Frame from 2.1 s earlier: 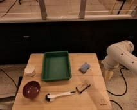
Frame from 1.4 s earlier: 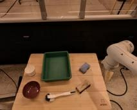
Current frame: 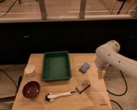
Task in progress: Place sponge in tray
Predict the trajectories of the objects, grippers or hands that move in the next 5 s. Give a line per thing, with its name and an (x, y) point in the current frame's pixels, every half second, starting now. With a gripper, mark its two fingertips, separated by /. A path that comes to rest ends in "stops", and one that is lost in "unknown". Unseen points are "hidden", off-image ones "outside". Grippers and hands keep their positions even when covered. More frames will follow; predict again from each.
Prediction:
robot's right gripper: (100, 78)/(95, 63) (97, 78)/(92, 64) (95, 78)/(89, 64) (94, 77)/(88, 64) (93, 76)/(87, 64) (93, 75)/(86, 63) (92, 74)/(84, 63) (91, 74)/(84, 63) (91, 73)/(83, 63) (91, 74)/(83, 64) (92, 74)/(83, 65)

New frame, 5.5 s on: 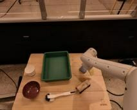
blue sponge: (85, 68) (85, 68) (85, 68) (85, 68) (85, 67) (85, 67) (85, 67) (85, 67) (86, 67) (87, 68) (88, 70)
robot's right gripper: (92, 75)/(83, 66) (92, 76)/(83, 66) (92, 76)/(83, 67) (93, 76)/(84, 67) (93, 76)/(84, 67) (93, 76)/(84, 67) (93, 75)/(84, 67) (93, 75)/(84, 67) (93, 74)/(85, 67) (92, 74)/(86, 68) (92, 73)/(87, 68)

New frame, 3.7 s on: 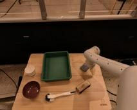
blue sponge: (86, 67) (87, 68) (88, 69) (88, 70) (89, 69) (89, 67) (88, 66) (85, 63) (81, 62) (77, 60) (74, 59)
robot's right gripper: (93, 75)/(85, 67) (93, 75)/(85, 67) (92, 73)/(87, 68) (91, 72)/(88, 69) (90, 68)/(89, 68) (89, 67)/(88, 66) (88, 65)/(88, 65) (86, 63)/(85, 62) (82, 61)/(82, 60) (79, 60)/(78, 60) (76, 60)/(75, 59)

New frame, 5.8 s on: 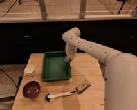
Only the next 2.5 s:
blue sponge: (68, 59) (66, 59) (64, 59) (62, 60) (61, 61) (61, 61)
robot's right gripper: (70, 59)/(70, 59) (68, 59)/(68, 59) (66, 59)/(65, 59) (64, 60)/(63, 60) (65, 61)/(62, 60) (66, 62)/(60, 61)

